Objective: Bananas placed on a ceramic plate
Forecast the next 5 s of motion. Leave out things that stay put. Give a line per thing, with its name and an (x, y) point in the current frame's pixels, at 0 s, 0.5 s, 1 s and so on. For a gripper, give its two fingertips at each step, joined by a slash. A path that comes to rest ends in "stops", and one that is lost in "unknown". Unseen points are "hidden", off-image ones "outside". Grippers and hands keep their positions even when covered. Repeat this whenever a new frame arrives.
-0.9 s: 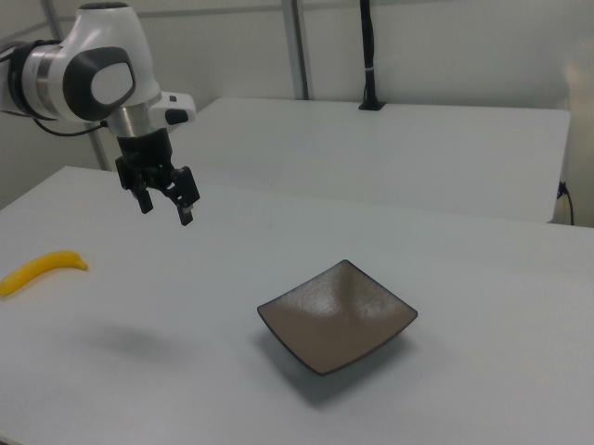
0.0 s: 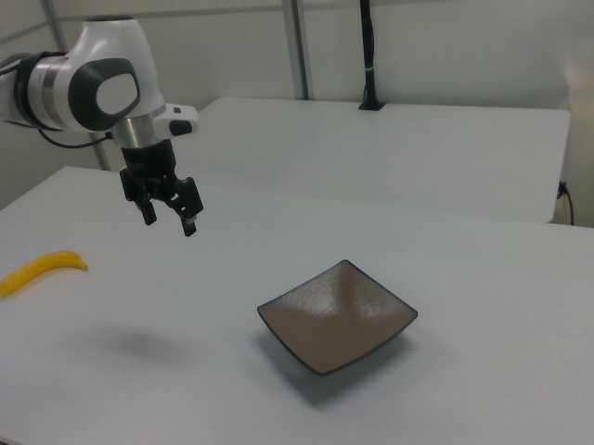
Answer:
yellow banana: (41, 266) (41, 266) (41, 266) (41, 266) (41, 266) (41, 266) (41, 264) (41, 262) (45, 258) (68, 243) (91, 227)
gripper: (191, 233)/(155, 223) (194, 230)/(158, 220) (177, 230)/(144, 218) (114, 224)/(86, 208) (76, 215)/(51, 195) (60, 243)/(37, 223) (38, 264)/(15, 245) (39, 279)/(21, 263) (40, 272)/(33, 265) (54, 248)/(46, 241) (76, 245)/(66, 242)

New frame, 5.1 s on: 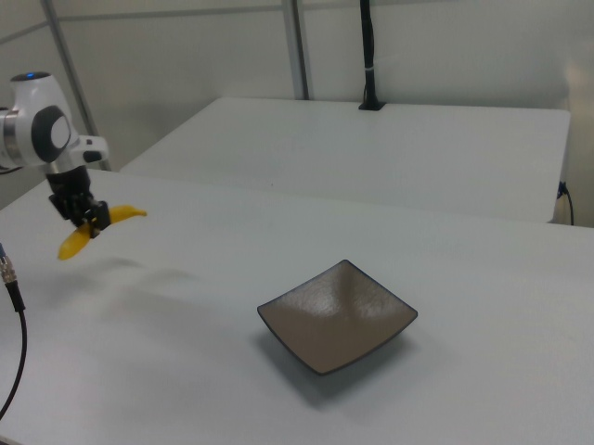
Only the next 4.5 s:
yellow banana: (97, 223) (166, 235) (236, 246) (306, 258) (323, 310) (329, 316) stops
gripper: (95, 240)/(85, 238) (173, 227)/(162, 224) (242, 232)/(231, 229) (306, 275)/(292, 272) (329, 290)/(293, 280) (327, 283)/(285, 269) (278, 254)/(243, 239) (217, 216)/(182, 201) (192, 222)/(156, 213) (194, 229)/(156, 221)

